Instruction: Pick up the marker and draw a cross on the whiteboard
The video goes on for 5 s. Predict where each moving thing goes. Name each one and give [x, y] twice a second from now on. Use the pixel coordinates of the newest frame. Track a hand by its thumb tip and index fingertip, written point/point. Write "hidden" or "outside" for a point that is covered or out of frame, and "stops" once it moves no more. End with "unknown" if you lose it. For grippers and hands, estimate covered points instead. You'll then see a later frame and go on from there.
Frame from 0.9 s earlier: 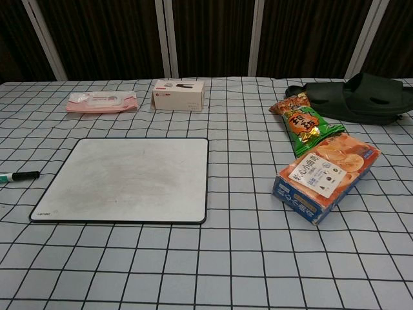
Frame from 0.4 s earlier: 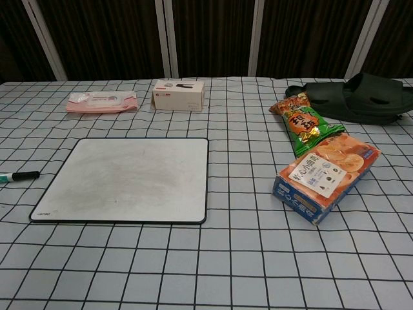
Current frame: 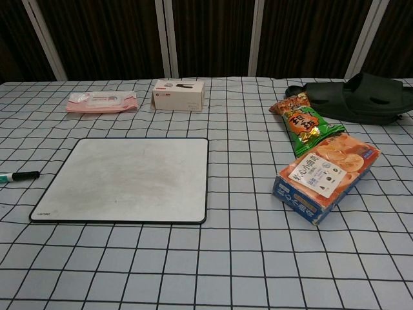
green and white marker with black cap: [5, 178] [5, 178] [5, 178] [7, 176] [6, 178] [32, 125] [100, 103] [142, 109] [157, 127] [159, 136] [130, 122]
left five-fingered robot hand: outside outside [1, 178]/[7, 165] [9, 182]/[16, 169] [12, 185]/[17, 174] [44, 123]/[45, 112] [106, 97]/[106, 86] [146, 101]/[145, 90] [162, 120]/[161, 107] [166, 129]/[164, 116] [135, 117]/[134, 104]

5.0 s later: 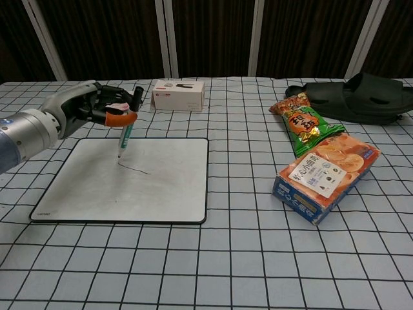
green and white marker with black cap: [130, 122] [128, 96] [139, 123] [141, 131] [137, 136] [121, 130] [89, 131] [56, 148] [36, 177] [38, 180] [39, 179]
left five-fingered robot hand: [135, 117]/[134, 104] [132, 90]/[130, 78] [144, 117]/[143, 104] [148, 124]/[146, 111] [144, 129]/[143, 116] [126, 123]/[125, 111] [97, 130]/[99, 118] [66, 152]/[70, 142] [47, 183]/[54, 169] [47, 183]/[61, 156] outside

